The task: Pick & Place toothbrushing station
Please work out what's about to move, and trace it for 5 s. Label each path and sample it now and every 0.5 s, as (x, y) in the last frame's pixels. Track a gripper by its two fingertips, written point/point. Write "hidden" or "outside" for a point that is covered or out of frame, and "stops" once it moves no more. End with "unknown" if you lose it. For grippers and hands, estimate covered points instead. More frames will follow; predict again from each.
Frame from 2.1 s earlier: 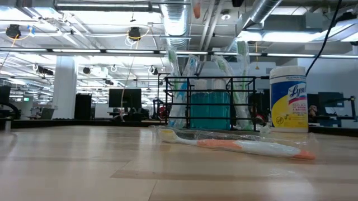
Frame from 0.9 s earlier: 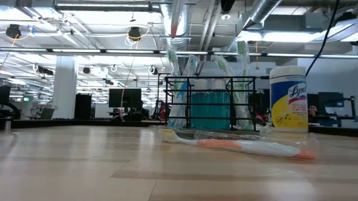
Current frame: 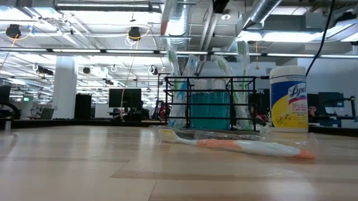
wrapped orange toothbrush: (168, 12) (177, 13) (186, 16) (218, 17) (234, 29) (241, 40) (240, 49) (242, 62) (248, 69) (247, 78) (244, 82)
robot's right gripper: outside outside outside outside outside (236, 9)/(236, 9) (232, 24)/(232, 24) (233, 29)/(233, 29) (246, 37)/(246, 37) (242, 53)/(242, 53) (242, 54)/(241, 58)

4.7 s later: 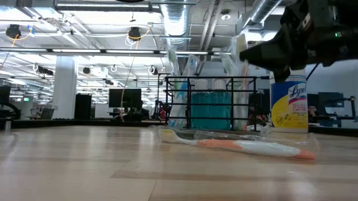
robot's right gripper: (240, 57)/(239, 59) (243, 50)/(242, 55) (246, 43)/(243, 54) (254, 37)/(249, 47) (267, 41)/(261, 49) (265, 68)/(263, 73) (262, 93)/(266, 98) (272, 113)/(280, 118) (265, 121)/(275, 126) (255, 125)/(264, 131) (253, 132)/(258, 134)

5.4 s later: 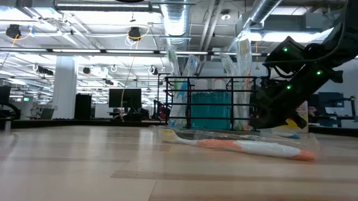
wrapped blue toothbrush: (266, 131) (262, 122) (260, 101) (258, 82) (252, 40) (253, 21) (251, 8) (247, 8) (244, 8) (238, 7) (231, 10)
robot's right gripper: (254, 131)/(254, 131) (251, 115)/(251, 115) (246, 86)/(246, 86) (247, 65)/(247, 65) (246, 26)/(246, 26) outside outside outside outside outside outside

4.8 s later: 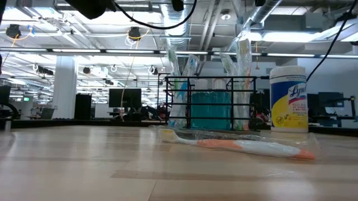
wrapped blue toothbrush: (238, 8) (220, 12) (223, 12) (222, 17) (222, 16) (223, 15) (228, 13) (230, 13) (229, 14) (230, 14) (227, 14)

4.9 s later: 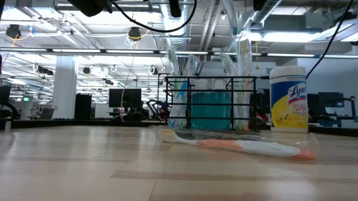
wrapped blue toothbrush: (230, 13) (213, 18) (195, 24) (181, 28) (183, 46) (186, 57) (187, 76) stops
robot's left gripper: outside outside outside outside (188, 14)/(188, 13) (191, 35)/(191, 35) (192, 54)/(192, 54) (191, 51)/(193, 49) (190, 51)/(195, 46) (189, 54)/(195, 46) (175, 37)/(179, 27)

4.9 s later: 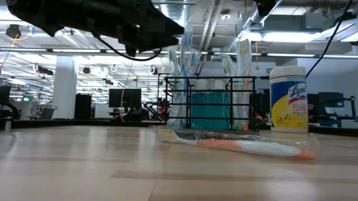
wrapped orange toothbrush: (237, 145) (237, 145) (237, 145) (237, 145) (237, 145) (237, 145) (237, 145) (243, 145) (246, 130) (248, 103) (249, 77)
robot's left gripper: (179, 42)/(184, 32) (161, 19)/(162, 5) (159, 14)/outside stops
robot's right gripper: outside outside outside (311, 28)/(297, 44) (305, 73)/(293, 87) (279, 120)/(272, 126) (272, 134)/(268, 138) (278, 140)/(274, 143) (302, 153)/(297, 155) (309, 152)/(308, 152) (296, 73)/(295, 73)

